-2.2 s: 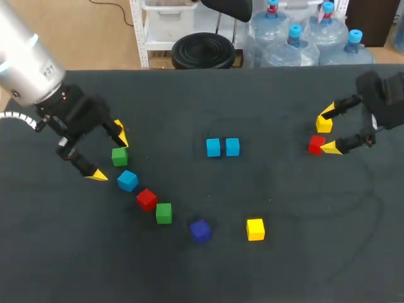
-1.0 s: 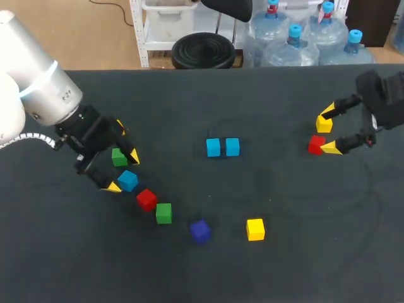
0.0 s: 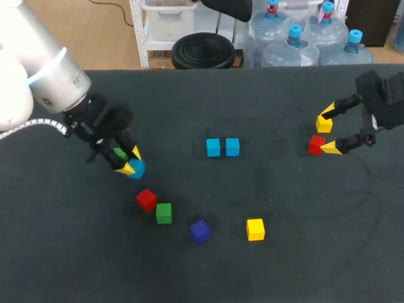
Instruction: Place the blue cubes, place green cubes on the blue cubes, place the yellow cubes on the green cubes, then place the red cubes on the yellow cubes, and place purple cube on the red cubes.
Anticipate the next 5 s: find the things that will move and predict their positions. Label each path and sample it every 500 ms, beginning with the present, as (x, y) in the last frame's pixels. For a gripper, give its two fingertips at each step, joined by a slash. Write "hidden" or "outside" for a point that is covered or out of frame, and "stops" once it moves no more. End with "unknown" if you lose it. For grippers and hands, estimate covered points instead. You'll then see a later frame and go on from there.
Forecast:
light blue cube: (136, 169) (156, 141) (171, 140) (183, 140) (189, 143) (192, 145) (194, 147) stops
robot's left gripper: (137, 162)/(132, 172) (155, 135)/(153, 144) (169, 133)/(169, 142) (182, 133)/(182, 142) (188, 136)/(189, 145) (191, 139)/(192, 147) (193, 140)/(193, 149) stops

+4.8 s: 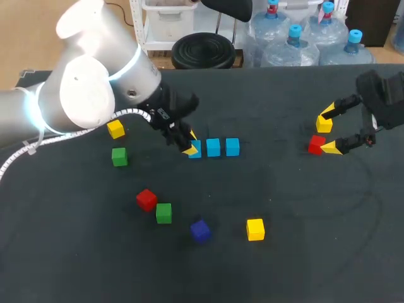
robot's left gripper: (194, 143)/(194, 151) (194, 140)/(194, 156) (194, 134)/(195, 154) (180, 118)/(183, 141) (158, 114)/(162, 137) (127, 127)/(132, 150) (112, 139)/(112, 165) (114, 139)/(113, 165) (120, 143)/(118, 167) (120, 147)/(118, 166) (117, 147)/(116, 165)

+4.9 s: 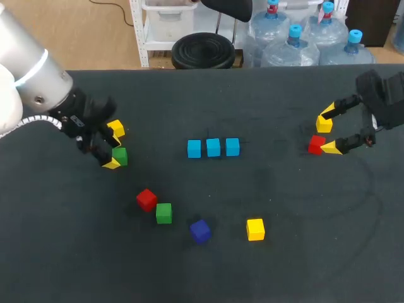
green cube: (120, 157) (120, 157) (125, 147) (148, 131) (176, 124) (194, 125) (201, 131) (202, 136) stops
robot's left gripper: (117, 146)/(116, 165) (117, 152)/(117, 160) (122, 142)/(122, 151) (145, 125)/(144, 134) (174, 117)/(173, 126) (193, 119)/(193, 128) (199, 127)/(199, 136) (199, 131)/(200, 140) stops

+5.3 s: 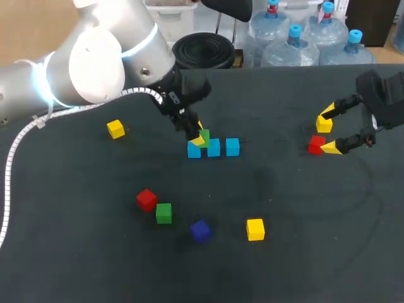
robot's left gripper: (200, 134)/(200, 142) (201, 133)/(201, 142) (200, 133)/(200, 143) (200, 130)/(201, 144) (193, 117)/(195, 141) (177, 125)/(181, 150) (159, 149)/(163, 177) (150, 184)/(154, 216) (151, 191)/(153, 225) (162, 193)/(163, 224) (164, 205)/(165, 221)

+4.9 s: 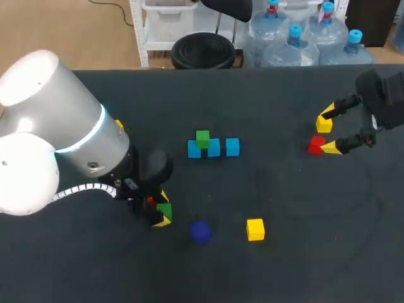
green cube: (164, 213) (176, 201) (187, 189) (207, 185) (229, 183) (242, 181) stops
robot's left gripper: (164, 203)/(165, 223) (165, 206)/(166, 217) (181, 184)/(181, 196) (213, 172)/(213, 182) (235, 172)/(236, 182) (239, 168)/(243, 191) (221, 158)/(228, 189) (173, 158)/(183, 189) (151, 152)/(155, 184) stops
robot's right gripper: (324, 148)/(324, 118) (324, 148)/(324, 118) (324, 148)/(324, 118) (324, 148)/(324, 118) (324, 148)/(324, 118) (324, 148)/(324, 118) (324, 148)/(324, 118) (324, 148)/(324, 118) (324, 148)/(324, 118) (325, 144)/(326, 113) (308, 162)/(297, 130)

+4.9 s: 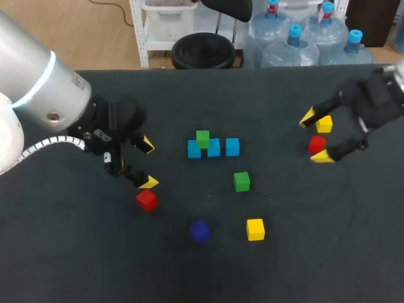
green cube: (242, 182) (242, 182) (242, 182) (242, 182) (242, 182) (241, 180) (240, 163) (238, 146) (225, 137) stops
robot's right gripper: (314, 158)/(304, 125) (286, 181)/(277, 148) (261, 193)/(252, 161) (248, 197)/(238, 167) (247, 195)/(239, 167) (244, 186)/(241, 176) (246, 174)/(244, 164) (243, 150)/(241, 139) (224, 140)/(223, 130) stops

